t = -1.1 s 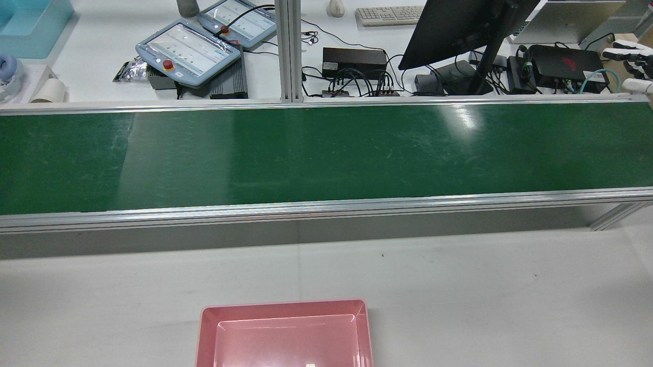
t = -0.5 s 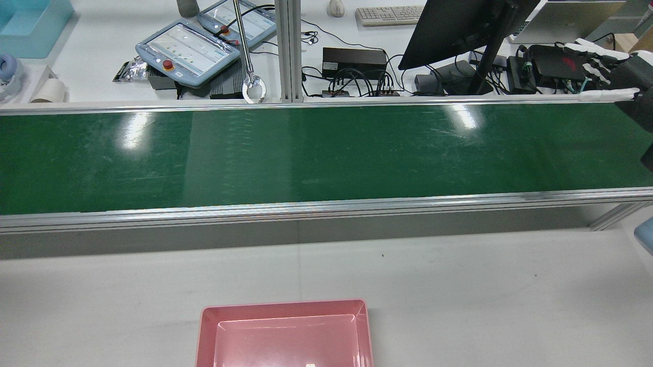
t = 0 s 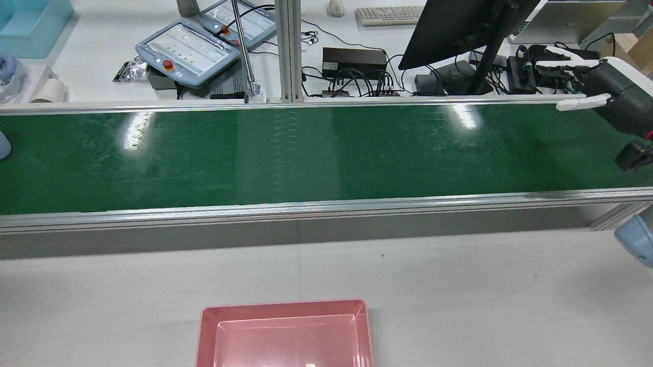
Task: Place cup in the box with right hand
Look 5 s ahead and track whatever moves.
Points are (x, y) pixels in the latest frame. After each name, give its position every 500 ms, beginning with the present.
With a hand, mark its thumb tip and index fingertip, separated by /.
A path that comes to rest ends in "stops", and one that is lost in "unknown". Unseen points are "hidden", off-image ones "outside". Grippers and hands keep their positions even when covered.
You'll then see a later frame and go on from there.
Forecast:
light blue plastic cup: (0, 133) (31, 129) (86, 128) (141, 127) (195, 125) (250, 123) (303, 122) (353, 121) (403, 119) (449, 118) (495, 117)
right robot hand: (557, 106)/(537, 63) (552, 100)/(533, 62) (548, 103)/(529, 67) (544, 107)/(526, 72) (540, 110)/(522, 76) (540, 110)/(521, 76) (541, 111)/(521, 75) (539, 112)/(520, 77) (536, 118)/(518, 82) (531, 125)/(512, 87) (527, 126)/(507, 91)

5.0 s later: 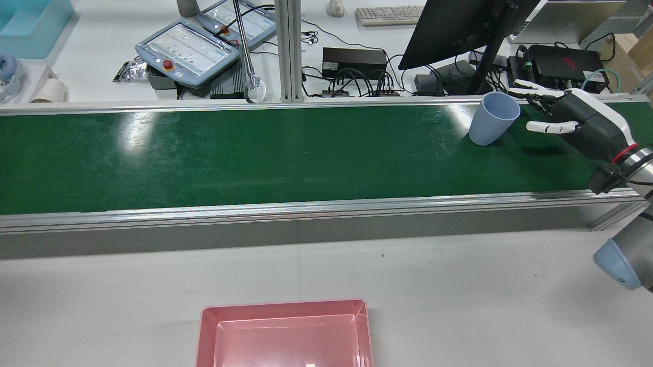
light blue plastic cup: (495, 117) (536, 118) (549, 109) (549, 87) (437, 206) (341, 312) hidden hidden hidden hidden hidden
metal rod with round end: (248, 58) (248, 58) (248, 58) (246, 58) (246, 58) (246, 58) (246, 58) (246, 58) (245, 58) (242, 52) (239, 45)
right robot hand: (527, 126)/(507, 91) (527, 135)/(503, 99) (533, 122)/(511, 100) (536, 105)/(503, 76) (429, 240)/(390, 196) (343, 355)/(290, 299) (365, 312)/(312, 257) (398, 240)/(357, 186) (517, 122)/(495, 80) (572, 95)/(559, 56) (574, 95)/(562, 53)

